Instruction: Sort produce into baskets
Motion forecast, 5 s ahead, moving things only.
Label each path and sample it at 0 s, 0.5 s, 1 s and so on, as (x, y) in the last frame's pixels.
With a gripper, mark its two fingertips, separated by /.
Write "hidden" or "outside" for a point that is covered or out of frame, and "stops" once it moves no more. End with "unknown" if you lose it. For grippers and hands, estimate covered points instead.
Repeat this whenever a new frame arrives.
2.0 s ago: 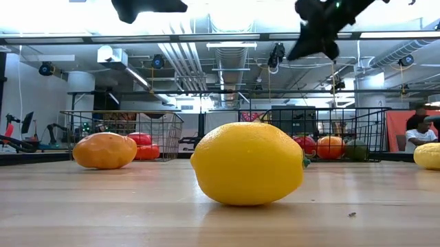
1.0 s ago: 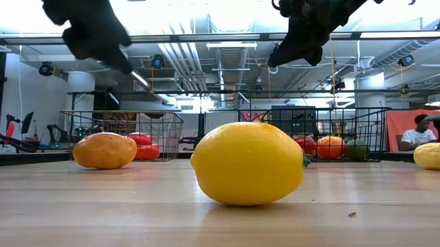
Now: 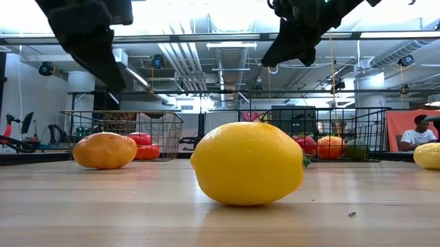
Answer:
orange-brown potato: (104, 151) (104, 151) (104, 151) (104, 151) (104, 151) (104, 151) (103, 151) (107, 150) (107, 149) (129, 86) (152, 71)
robot's left gripper: (120, 91)/(121, 89) (118, 93)/(122, 86) (118, 93)/(126, 86) (115, 99)/(123, 93) (111, 104)/(122, 95) (107, 119)/(121, 118) (98, 143)/(108, 153) (100, 148)/(110, 157) (100, 149)/(108, 155) (123, 88)/(128, 91) (147, 65)/(157, 65)
robot's right gripper: (263, 65)/(263, 65) (263, 65)/(263, 65) (262, 73)/(262, 73) (261, 77)/(261, 77) stops

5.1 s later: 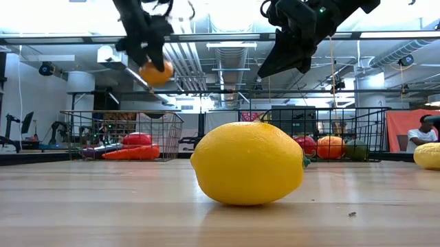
orange-brown potato: (156, 71) (155, 96) (155, 117) (156, 123) (157, 127) (158, 133) (160, 147) stops
robot's left gripper: (151, 74)/(160, 72) (147, 102)/(157, 101) (149, 118)/(159, 119) (149, 124)/(161, 125) (149, 126)/(162, 127) (147, 125)/(162, 127) (155, 103)/(168, 102) (155, 53)/(165, 45) (155, 43)/(163, 28) (159, 38)/(168, 26) (157, 44)/(165, 34)
robot's right gripper: (259, 76)/(259, 76) (260, 77)/(260, 77) (264, 80)/(264, 80) (264, 81)/(264, 81) (264, 81)/(264, 81) (264, 81)/(264, 81) (271, 86)/(271, 86) (312, 90)/(312, 90) (434, 74)/(434, 74) outside outside

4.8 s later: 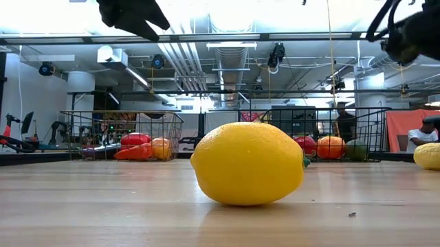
green pear: hidden hidden (429, 156) (431, 155) (434, 154) (438, 153) (439, 154) (438, 152) (428, 136) (369, 112) (309, 89)
robot's left gripper: (158, 39)/(167, 29) (155, 48)/(163, 40) (159, 45)/(168, 35) (161, 43)/(170, 32) (161, 42)/(171, 30) (162, 42)/(172, 30) (162, 42)/(172, 30) (164, 47)/(174, 36) (165, 47)/(175, 36) (166, 45)/(178, 32) (162, 38)/(172, 19)
robot's right gripper: outside outside outside outside outside outside outside outside outside (271, 45)/(278, 54) (280, 78)/(289, 79)

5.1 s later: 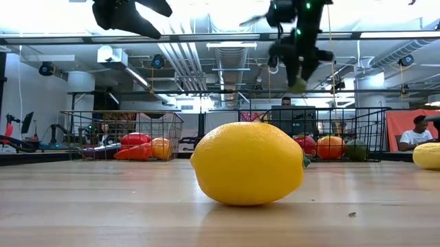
green pear: (297, 84) (313, 117) (309, 126) (312, 130) (311, 143) (311, 148) stops
robot's left gripper: (160, 36)/(170, 16) (160, 37)/(169, 17) (160, 37)/(169, 17) (160, 37)/(169, 17) (159, 38)/(168, 18) (160, 43)/(168, 27) (192, 49)/(199, 40) (233, 72)/(239, 71) (255, 120)/(260, 125) (263, 148)/(269, 155) (263, 161)/(268, 166)
robot's right gripper: (290, 85)/(299, 86) (308, 116)/(318, 115) (303, 125)/(312, 125) (306, 132)/(317, 131) (303, 132)/(317, 130) (297, 119)/(310, 120) (284, 79)/(293, 85) (274, 41)/(279, 53) (280, 20)/(285, 37) stops

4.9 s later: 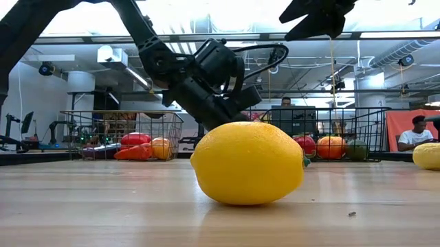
dark green cucumber: hidden hidden (271, 142) (222, 107) (174, 73) (138, 75) (119, 97) (114, 109) (115, 115) (117, 121) (110, 139)
robot's left gripper: (263, 161)/(268, 166) (264, 163)/(266, 165) (268, 151)/(271, 152) (227, 115)/(227, 115) (173, 70)/(174, 71) (130, 75)/(133, 77) (111, 97)/(114, 98) (107, 109)/(107, 109) (107, 113)/(106, 113) (110, 116)/(109, 116) (114, 116)/(113, 117)
robot's right gripper: (281, 22)/(286, 39) (282, 28)/(287, 43) (283, 30)/(288, 45) (284, 26)/(289, 44) (284, 27)/(289, 45) (284, 27)/(289, 44) (284, 28)/(289, 45) (284, 28)/(289, 45) (286, 35)/(292, 52) stops

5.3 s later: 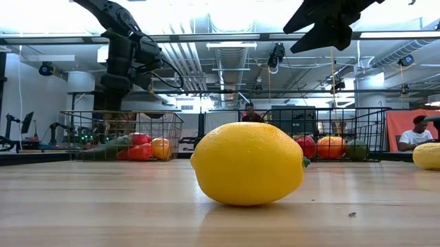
yellow lemon: (247, 163) (247, 163) (247, 163) (247, 163) (247, 163) (247, 163) (247, 163) (247, 163) (246, 162) (254, 91) (250, 46)
robot's left gripper: (115, 117)/(114, 117) (120, 114)/(122, 115) (148, 90)/(148, 89) (156, 50)/(153, 46) (141, 19)/(136, 8) outside outside outside outside outside outside
robot's right gripper: (285, 33)/(291, 51) (285, 33)/(291, 51) (287, 32)/(292, 51) (286, 23)/(288, 45) (279, 8)/(272, 33) (279, 21)/(270, 59) (259, 112)/(256, 125) (244, 167)/(246, 164) (248, 175)/(248, 171) (256, 94)/(254, 108) (245, 47)/(254, 54)

